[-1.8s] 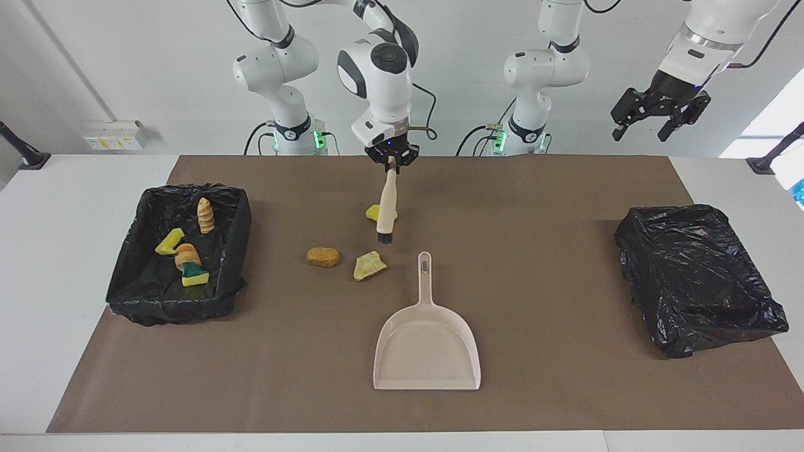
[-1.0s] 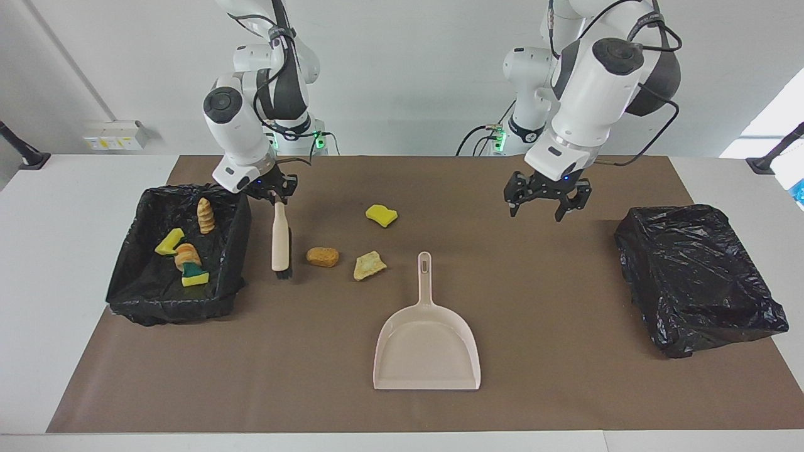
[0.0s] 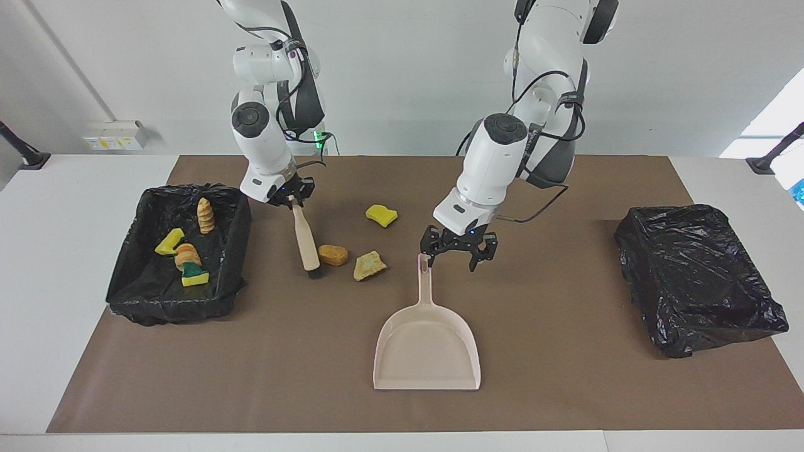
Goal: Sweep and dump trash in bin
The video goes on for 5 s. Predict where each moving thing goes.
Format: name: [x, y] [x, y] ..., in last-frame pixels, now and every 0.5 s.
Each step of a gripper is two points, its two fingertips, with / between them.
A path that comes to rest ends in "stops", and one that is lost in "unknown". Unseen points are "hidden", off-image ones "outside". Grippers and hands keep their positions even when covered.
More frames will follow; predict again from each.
beige hand brush: [305, 240] [305, 240] [305, 240] [306, 240] [309, 240] [333, 234] [343, 230] [340, 229] [342, 229] [351, 236] [375, 245]
pale pink dustpan: [426, 340] [426, 340] [426, 340] [426, 340] [419, 344] [469, 316] [496, 244] [495, 213] [480, 214] [460, 221] [452, 222]
small brown bread roll: [332, 255] [333, 254] [333, 254] [333, 254] [335, 254] [354, 246] [364, 242] [366, 241] [366, 241] [370, 242] [392, 240]
pale bread chunk: [368, 265] [368, 265] [368, 265] [368, 265] [368, 265] [369, 265] [370, 266] [371, 266] [371, 266] [375, 268] [397, 269]
robot's left gripper: [425, 266]/[463, 270] [399, 266]/[434, 272] [404, 271]/[439, 276] [410, 275]/[433, 278] [435, 278]/[448, 281] [498, 245]/[511, 251] [544, 190]/[553, 198] [540, 168]/[547, 177] [518, 184]/[524, 193] [504, 189]/[509, 198] [501, 193]/[506, 201]
robot's right gripper: [290, 208]/[299, 205] [291, 208]/[300, 206] [291, 208]/[300, 206] [291, 208]/[300, 206] [300, 207]/[308, 204] [322, 201]/[331, 199] [338, 196]/[347, 195] [338, 196]/[346, 196] [346, 195]/[354, 196] [352, 209]/[361, 209] [387, 212]/[395, 210]

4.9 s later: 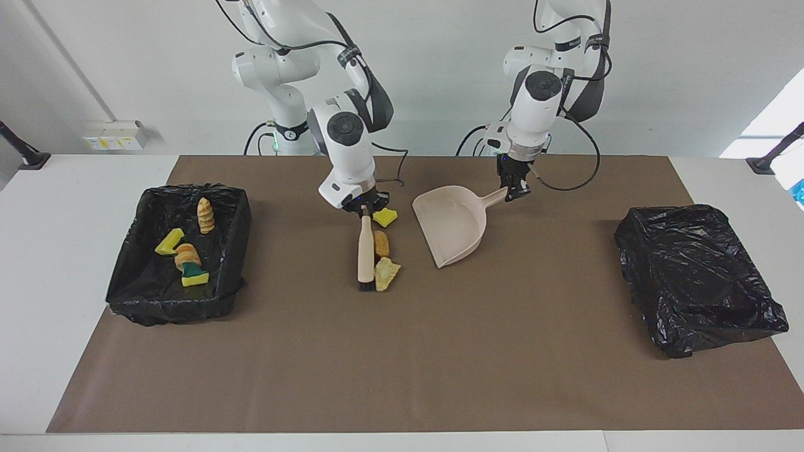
beige hand brush: [366, 250] [401, 234] [415, 217] [369, 196] [362, 191] [400, 203] [417, 208] [393, 202] [417, 188] [439, 186] [443, 185]
pale pink dustpan: [452, 222] [452, 223] [451, 223] [451, 223] [449, 223] [448, 223] [449, 224] [464, 233] [505, 237] [573, 235] [642, 234]
yellow sponge piece: [381, 215] [381, 215] [381, 215] [381, 215] [381, 215] [419, 211] [440, 209] [449, 218] [484, 221] [548, 218] [614, 217]
small brown bread roll: [381, 244] [422, 229] [452, 218] [453, 218] [452, 218] [453, 218] [454, 219] [468, 228] [507, 231] [573, 230] [643, 229]
pale bread chunk: [386, 274] [428, 256] [458, 244] [458, 244] [456, 244] [455, 245] [456, 245] [474, 255] [520, 261] [589, 262] [663, 261]
robot's left gripper: [501, 192]/[506, 201] [501, 193]/[506, 201] [501, 193]/[506, 202] [501, 193]/[506, 202] [499, 194]/[504, 202] [499, 194]/[504, 202] [499, 194]/[505, 203] [512, 198]/[518, 206] [551, 195]/[560, 204] [621, 195]/[631, 204] [699, 193]/[710, 203]
robot's right gripper: [379, 216]/[387, 215] [412, 196]/[420, 193] [376, 177]/[385, 175] [357, 156]/[365, 157] [378, 167]/[386, 169] [403, 178]/[411, 177] [398, 175]/[406, 173] [380, 170]/[388, 168] [406, 158]/[414, 158] [433, 160]/[440, 160] [424, 166]/[450, 165]

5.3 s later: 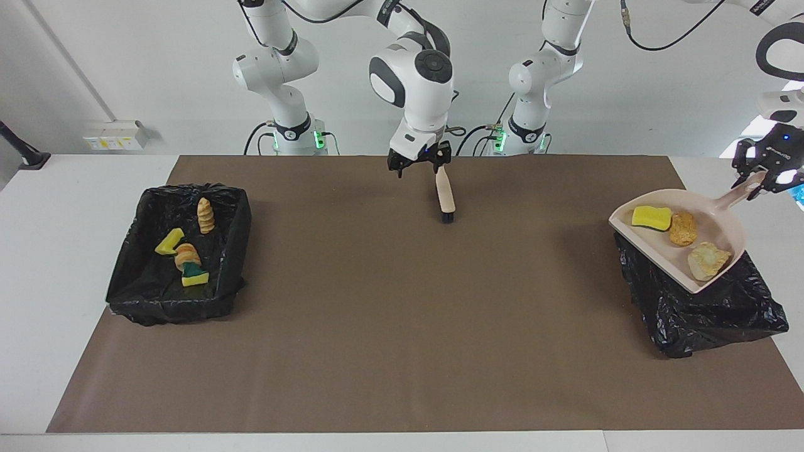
pale pink dustpan: [682, 234] [719, 241] [741, 238] [744, 226] [754, 230] [773, 238] [779, 243] [790, 243] [792, 250] [787, 254] [765, 254]
yellow sponge piece: [652, 217] [682, 227] [694, 226] [684, 219] [679, 226] [683, 231] stops
small brown bread roll: [683, 229] [713, 236] [723, 235] [705, 231] [696, 242] [703, 249] stops
pale bread chunk: [707, 260] [740, 266] [750, 259] [726, 250] [710, 262] [717, 270] [726, 283] stops
robot's left gripper: [736, 188]/[750, 197] [787, 189]/[803, 197] [801, 175]/outside outside outside outside outside outside outside outside outside
robot's right gripper: [400, 176]/[433, 172] [334, 194]/[371, 186] [253, 200]/[296, 194] [195, 200]/[243, 198] [175, 162]/[223, 162] [180, 158]/[226, 158] [184, 150]/[230, 151] stops

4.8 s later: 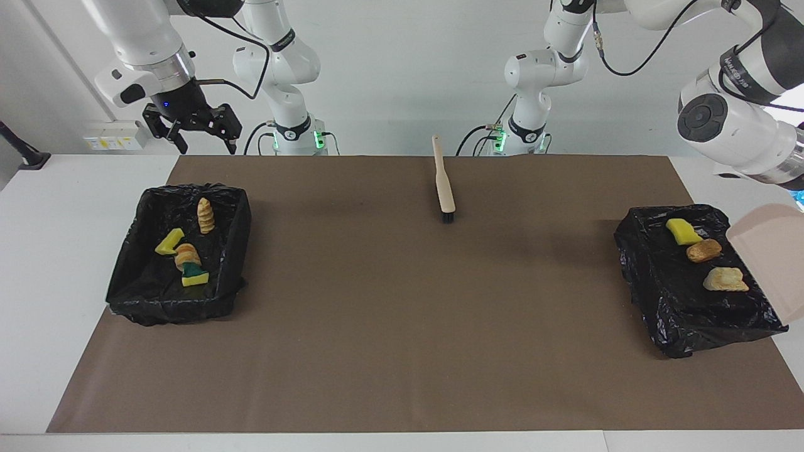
pale pink dustpan: [784, 254] [738, 254] [696, 237] [600, 235] [518, 258] [482, 278] [443, 288] [440, 300] [442, 310] stops
robot's left gripper: outside [800, 184]/outside [728, 179]/[742, 189] [640, 187]/[649, 197] [555, 211]/[565, 220] [473, 224]/[485, 227] [440, 225]/[453, 227] [440, 239]/[452, 242] [441, 248]/[453, 250] [440, 252]/[455, 253] [437, 249]/[471, 252]

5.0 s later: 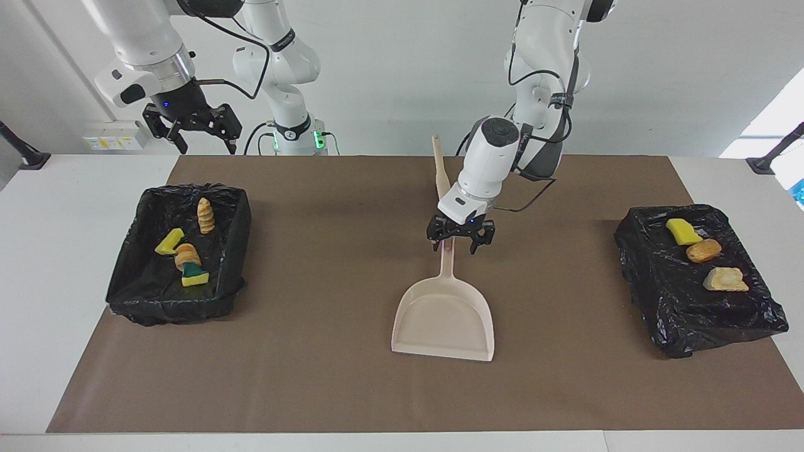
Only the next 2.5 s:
robot's left gripper: [437, 249]/[471, 252] [513, 233]/[550, 232] [575, 210]/[613, 211] [600, 163]/[642, 165] [607, 145]/[651, 146] [614, 143]/[657, 143]

